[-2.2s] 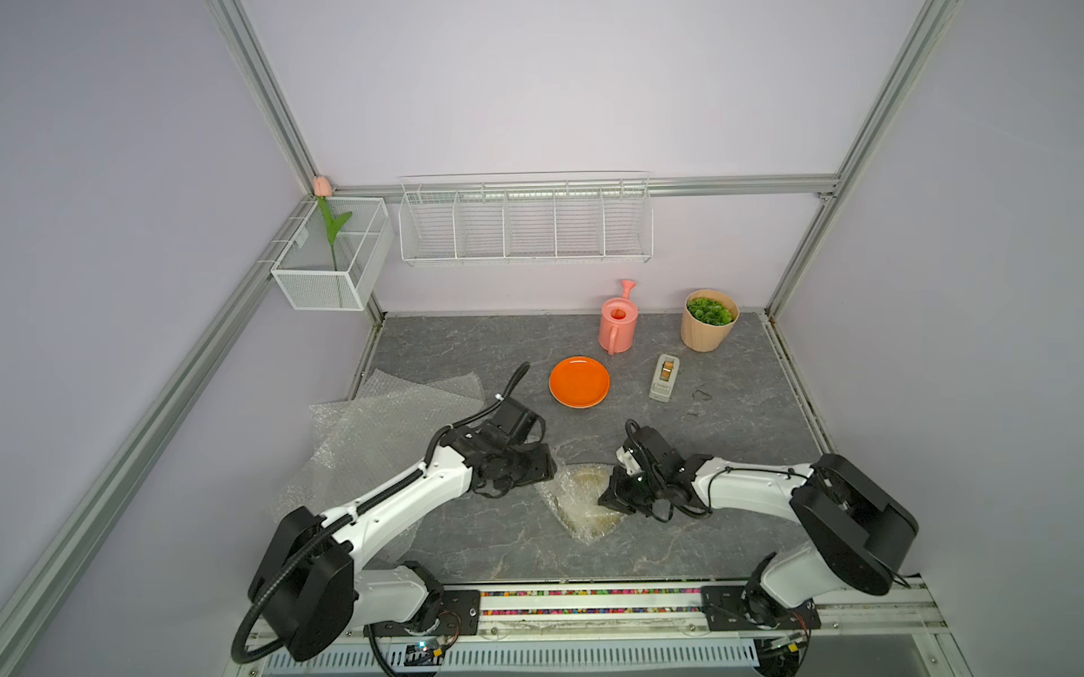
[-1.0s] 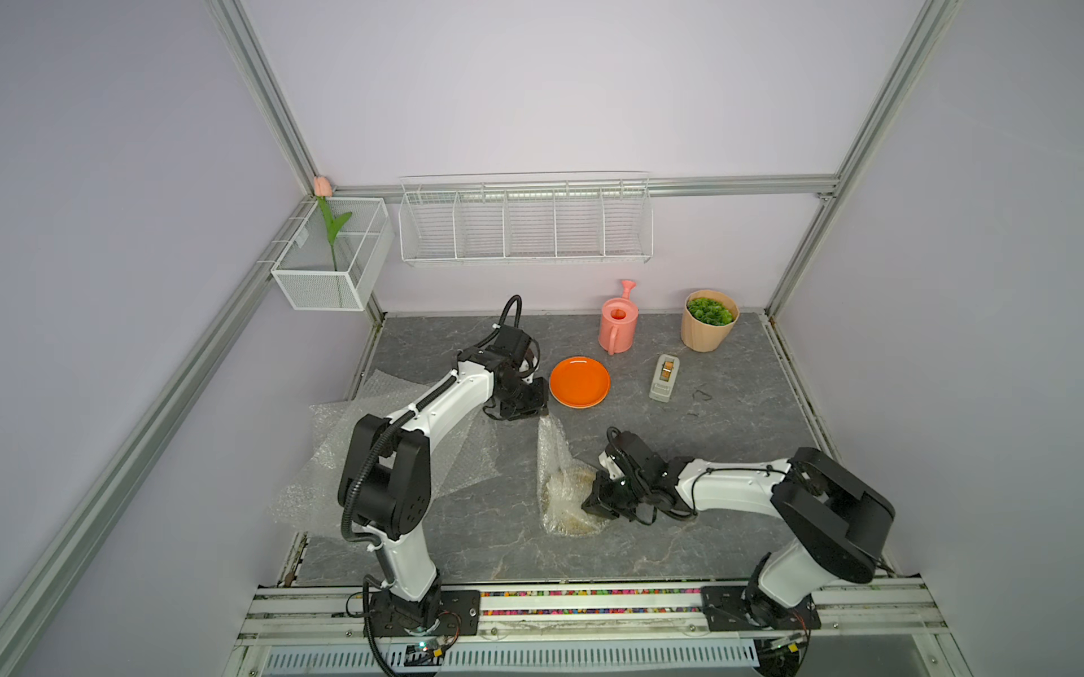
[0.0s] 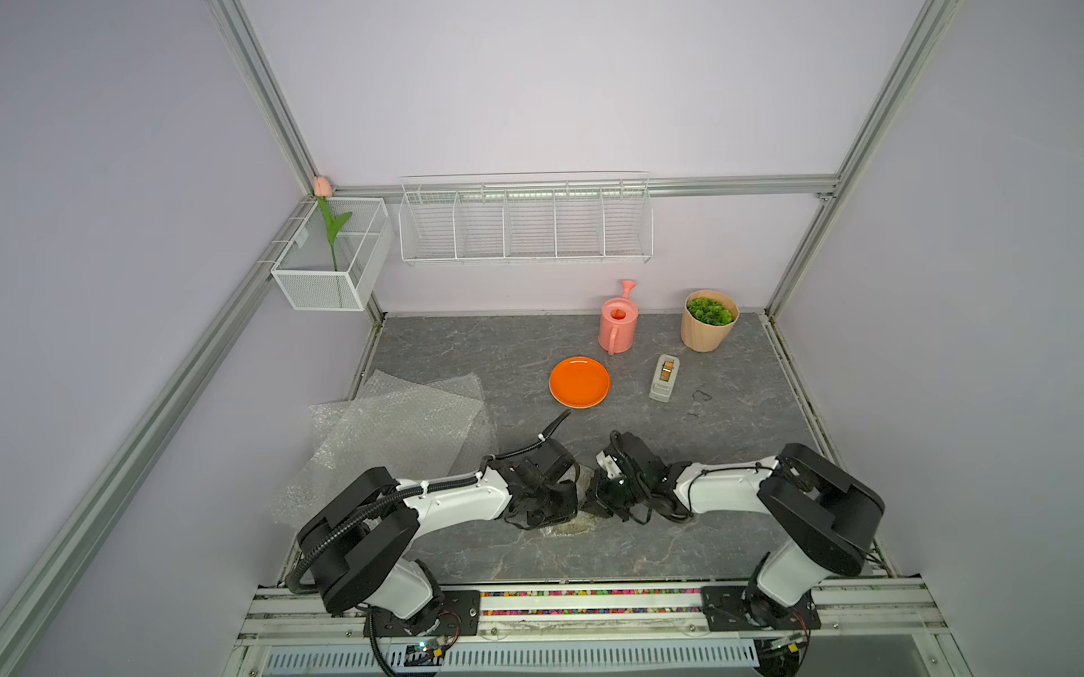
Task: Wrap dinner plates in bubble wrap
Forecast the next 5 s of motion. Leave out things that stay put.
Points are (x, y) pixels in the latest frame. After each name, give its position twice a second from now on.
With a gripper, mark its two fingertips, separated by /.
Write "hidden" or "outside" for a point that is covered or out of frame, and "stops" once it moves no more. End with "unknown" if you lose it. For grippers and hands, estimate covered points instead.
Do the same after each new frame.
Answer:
robot's left gripper: (573, 515)/(575, 515) (576, 512)/(577, 512) (571, 484)/(572, 484) (576, 514)/(577, 514) (582, 514)/(583, 514) (578, 514)/(581, 513) (570, 468)/(585, 466) (559, 518)/(560, 518) (565, 519)/(566, 519) (565, 518)/(566, 518) (576, 501)/(577, 501)
robot's right gripper: (576, 505)/(577, 506) (594, 487)/(595, 488) (583, 509)/(584, 510) (578, 509)/(580, 510) (593, 497)/(594, 498) (580, 498)/(581, 499) (580, 499)/(581, 500) (581, 499)/(582, 500) (566, 514)/(567, 515) (576, 526)/(577, 526) (574, 528)/(575, 529)

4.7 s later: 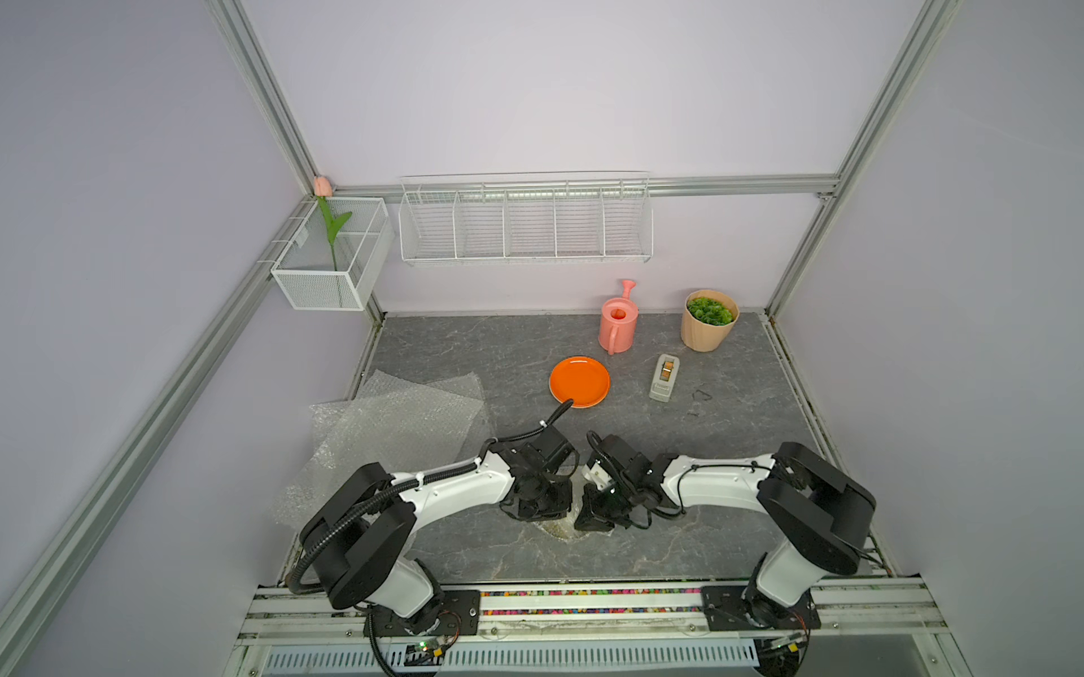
robot's right gripper: (575, 528)/(577, 529) (573, 528)/(575, 528) (592, 458)/(600, 462) (655, 374)/(662, 385) (677, 376)/(680, 386) (668, 375)/(671, 383) (661, 375)/(663, 383) (659, 375)/(660, 380) (660, 378)/(660, 379) (662, 370)/(662, 372) (657, 386)/(657, 387)

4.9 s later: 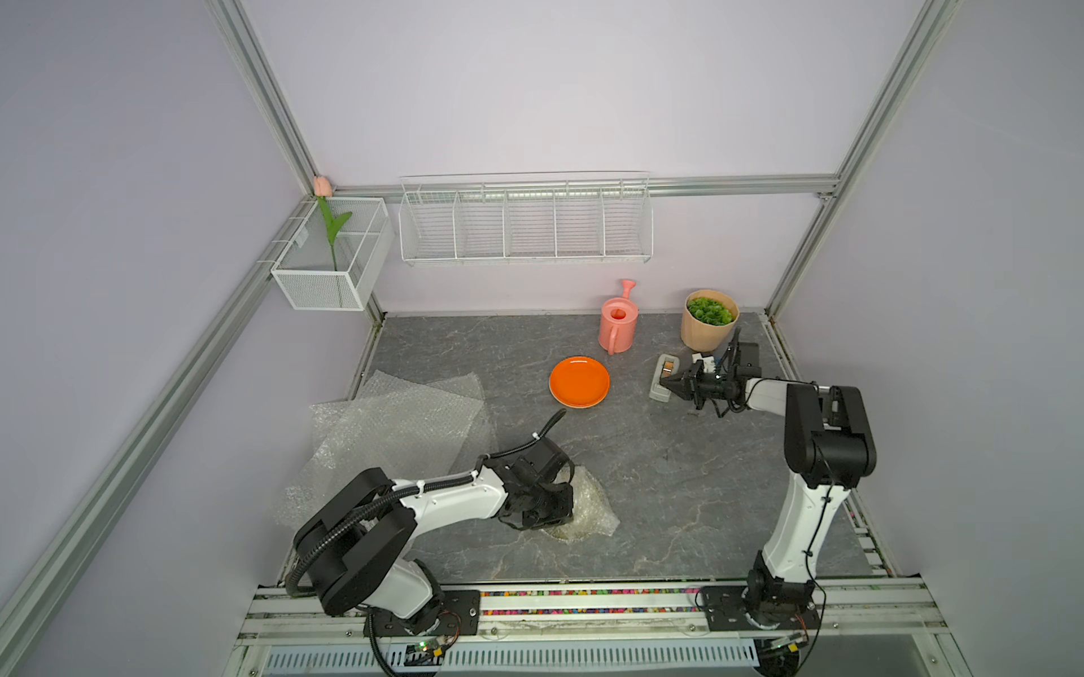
clear tape strip: (662, 379) (657, 398) (654, 414) (654, 419) (654, 419) (654, 417) (654, 415) (654, 415) (653, 420) (653, 415) (649, 433)
robot's right gripper: (659, 381)/(660, 382) (652, 407)/(653, 408) (645, 441)/(645, 443) (636, 462)/(639, 469) (658, 424)/(668, 444) (655, 396)/(661, 408) (654, 391)/(656, 396) (656, 399)/(657, 400) (661, 414)/(662, 415) (657, 392)/(658, 392) (652, 419)/(653, 420)

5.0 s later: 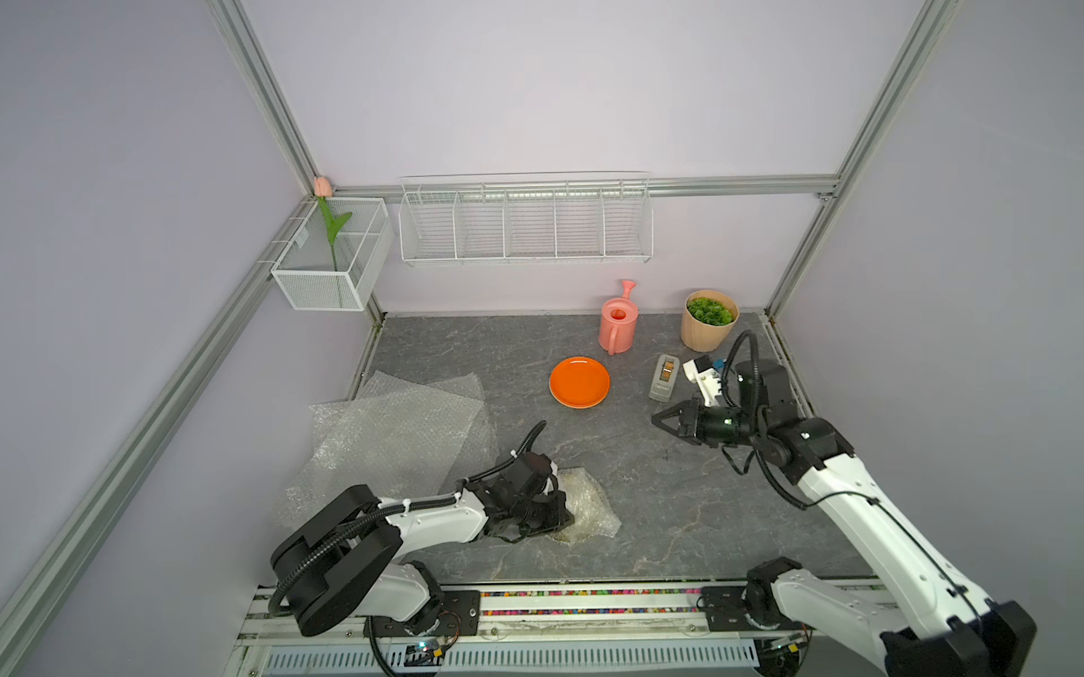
clear tape strip: (649, 433) (622, 509) (598, 562) (582, 522) (575, 498) (578, 496) (579, 495) (579, 498) (579, 498) (580, 505) (581, 517)
robot's right gripper: (652, 419)/(653, 420) (622, 523)/(624, 522) (583, 543)/(584, 543) (565, 485)/(567, 485) (573, 474)/(575, 474) (570, 472)/(584, 471) (581, 454)/(588, 453) (576, 473)/(578, 473) (582, 467)/(584, 467) (578, 466)/(579, 466) (578, 489)/(580, 489)

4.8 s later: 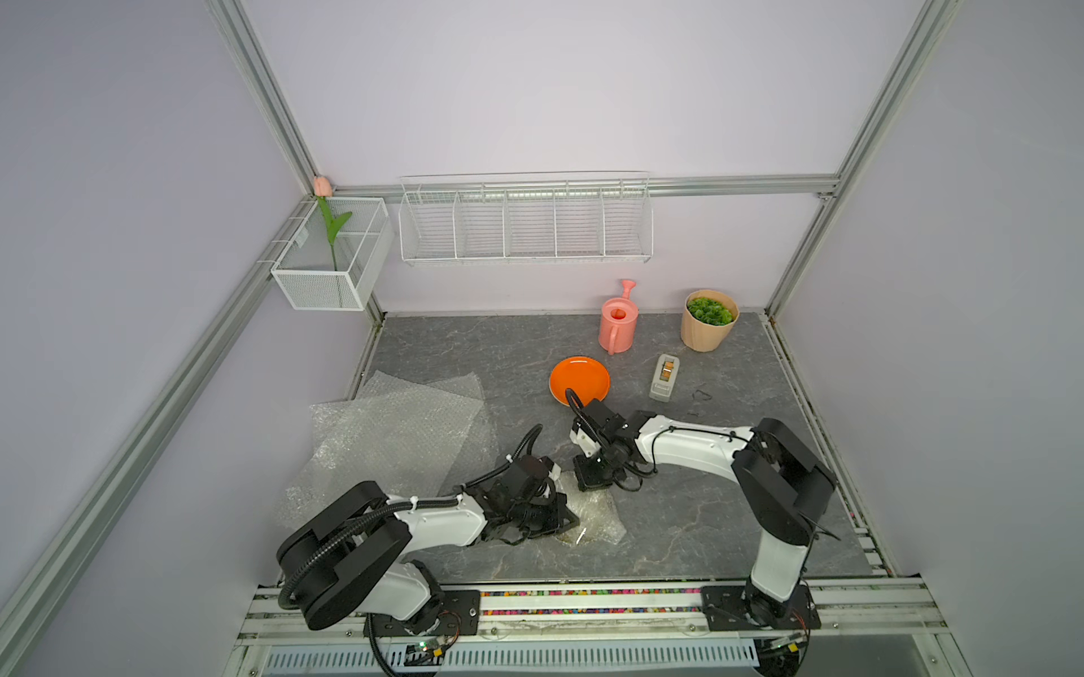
bubble-wrapped cream plate: (579, 509) (579, 509) (579, 509) (579, 509) (581, 507) (592, 498) (602, 488) (656, 439) (729, 396) (746, 388) (745, 389)
clear tape strip: (581, 516) (581, 519) (581, 521) (581, 521) (583, 519) (591, 508) (600, 497) (651, 446) (724, 402) (741, 394) (740, 394)
robot's left gripper: (576, 524)/(577, 523) (576, 524)/(577, 524) (576, 524)/(577, 524) (576, 525)/(577, 525) (576, 527)/(577, 527) (573, 527)/(575, 526) (518, 502)/(543, 494) (464, 450)/(491, 439) (448, 431)/(473, 427) (453, 431)/(461, 430) (455, 422)/(477, 421)
robot's right gripper: (580, 488)/(582, 488) (581, 507)/(582, 506) (581, 530)/(583, 529) (575, 542)/(577, 542) (608, 497)/(624, 502) (604, 511)/(606, 512) (623, 514)/(624, 515) (681, 445)/(683, 446) (754, 415)/(754, 417) (760, 399)/(765, 414) (764, 402)/(775, 423)

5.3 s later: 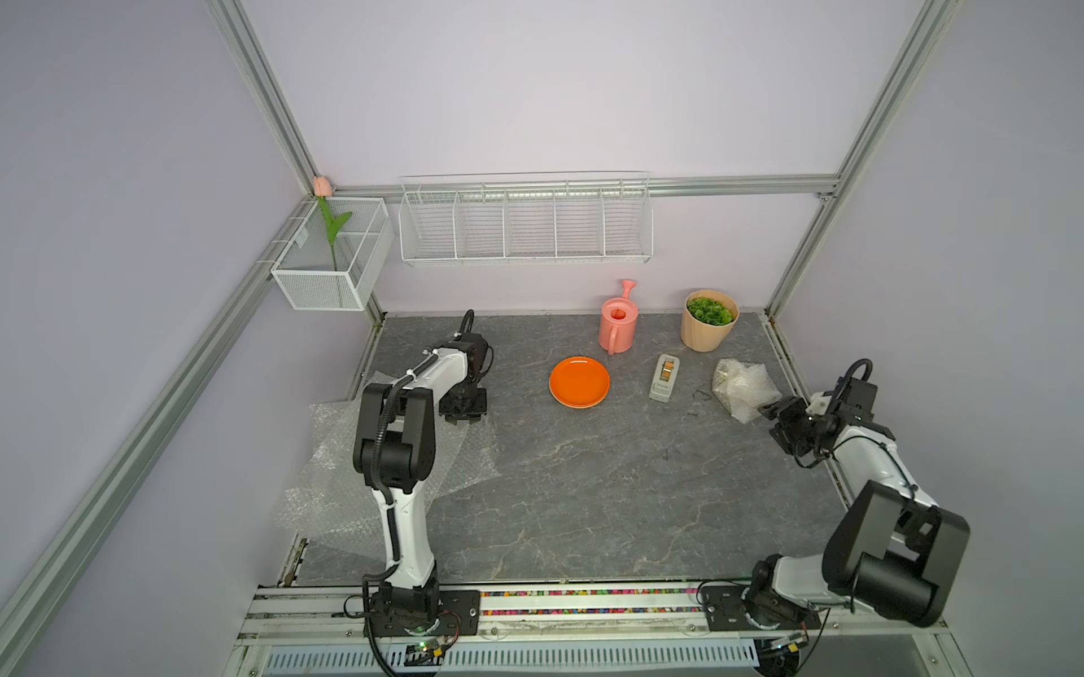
bubble wrap sheet: (381, 465) (410, 462) (517, 447) (603, 484) stops
bubble wrap sheet: (405, 440) (409, 440) (427, 440) (447, 445) (447, 445) (444, 445) (426, 443) (405, 440) stops
robot's left gripper: (458, 423)/(472, 422) (463, 411)/(464, 411) (607, 439)/(608, 439) (668, 496)/(686, 516) (556, 421)/(579, 422) (485, 446)/(503, 436) (437, 449)/(454, 435) (414, 414)/(434, 403) (547, 376)/(553, 374) (573, 386)/(575, 386) (584, 394)/(585, 393)
robot's right gripper: (760, 409)/(771, 430) (760, 407)/(771, 427) (754, 410)/(765, 430) (741, 404)/(753, 423) (630, 429)/(644, 439) (625, 454)/(640, 462) (629, 439)/(645, 447) (622, 410)/(637, 419) (616, 386)/(630, 395) (609, 381)/(621, 389) (607, 381)/(612, 385)

